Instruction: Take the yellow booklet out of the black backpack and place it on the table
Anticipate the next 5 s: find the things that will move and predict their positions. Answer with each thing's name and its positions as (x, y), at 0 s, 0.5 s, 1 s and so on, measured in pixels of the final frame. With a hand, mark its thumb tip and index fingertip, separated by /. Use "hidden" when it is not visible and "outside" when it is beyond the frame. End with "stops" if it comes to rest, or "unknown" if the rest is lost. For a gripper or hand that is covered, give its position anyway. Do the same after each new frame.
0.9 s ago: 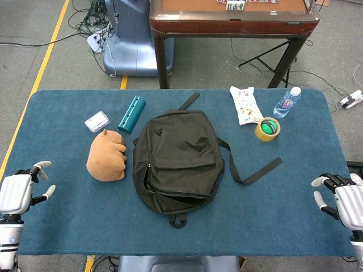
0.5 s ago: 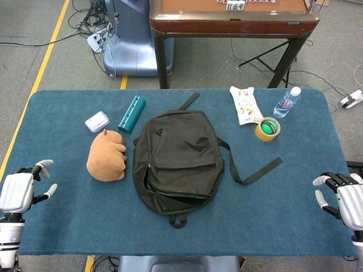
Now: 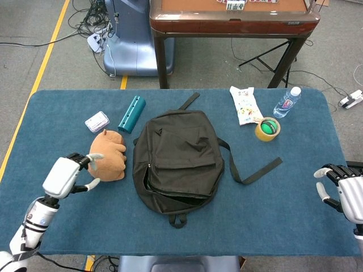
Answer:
left robot hand: (99, 180)/(103, 156) (146, 196)/(162, 169) (163, 193)/(178, 169) (173, 179)/(183, 163) (175, 154)/(180, 141) (174, 140)/(177, 127) (171, 136)/(174, 123) (167, 135)/(169, 121) (161, 133)/(163, 120) (154, 130)/(156, 117) (149, 128)/(151, 116)
right robot hand: (318, 184)/(315, 176) (317, 181)/(314, 174) (320, 182)/(317, 174) (319, 183)/(316, 175) (271, 196)/(266, 189) (219, 196)/(214, 191) (191, 192)/(187, 184) (188, 192)/(183, 178) (188, 189)/(181, 173) (183, 183)/(177, 171) (179, 175)/(176, 169)

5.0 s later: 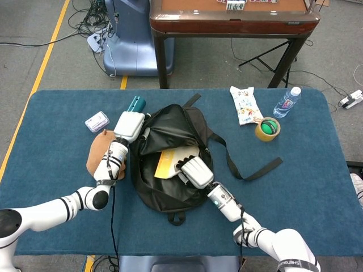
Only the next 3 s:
yellow booklet: (178, 160) (179, 160) (192, 161) (232, 142) (235, 135) (223, 154) (225, 172)
left robot hand: (149, 128)/(150, 116) (150, 130)/(151, 117) (154, 143)/(155, 126) (154, 172)/(164, 146) (158, 174)/(160, 146) (150, 164)/(147, 137) (133, 156)/(127, 132)
right robot hand: (179, 174)/(176, 168) (180, 173)/(177, 167) (202, 167)/(198, 159) (243, 146)/(237, 138) (242, 140)/(236, 129) (229, 165)/(218, 133) (246, 168)/(237, 128)

